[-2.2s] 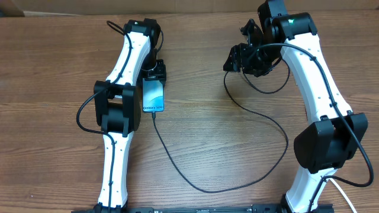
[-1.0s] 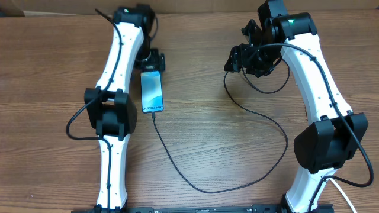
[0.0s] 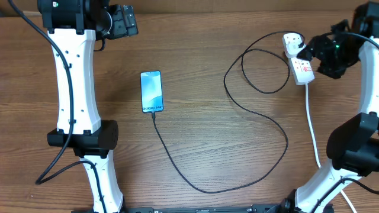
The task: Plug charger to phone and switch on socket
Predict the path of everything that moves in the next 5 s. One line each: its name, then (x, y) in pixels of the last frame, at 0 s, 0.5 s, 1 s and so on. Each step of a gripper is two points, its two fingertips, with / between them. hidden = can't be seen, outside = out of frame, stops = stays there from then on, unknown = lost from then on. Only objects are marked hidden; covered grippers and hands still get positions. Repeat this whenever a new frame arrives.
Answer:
robot's right gripper: (298, 57)/(315, 69) (305, 49)/(323, 61) (314, 44)/(323, 53) (321, 41)/(335, 53) (315, 49)/(331, 60) (310, 53)/(326, 64) (307, 54)/(322, 64) (306, 56)/(321, 66) (306, 57)/(321, 67) (304, 57)/(319, 67) (307, 53)/(325, 65)

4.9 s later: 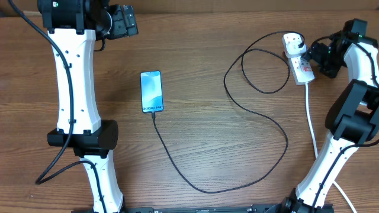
robot's right gripper: (303, 57)/(320, 69) (319, 43)/(338, 56) (309, 55)/(327, 67) (308, 54)/(325, 67) (306, 55)/(323, 67) (305, 55)/(323, 67) (304, 56)/(322, 68) (303, 56)/(321, 68) (303, 56)/(321, 68) (303, 57)/(319, 68) (303, 57)/(317, 66)

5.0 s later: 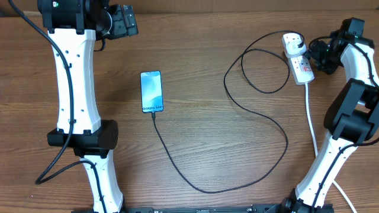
robot's right gripper: (303, 57)/(317, 66) (313, 47)/(330, 59) (315, 38)/(329, 51) (291, 11)/(317, 22) (289, 34)/(325, 33) (330, 64)/outside (295, 76)/(342, 64) (270, 115)/(307, 105) (259, 125)/(290, 115) stops

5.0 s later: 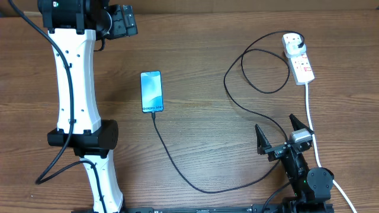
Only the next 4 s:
robot's left gripper: (97, 36)/(131, 27) (106, 33)/(139, 30) (109, 73)/(143, 83) (105, 117)/(138, 124) (104, 122)/(136, 128) stops

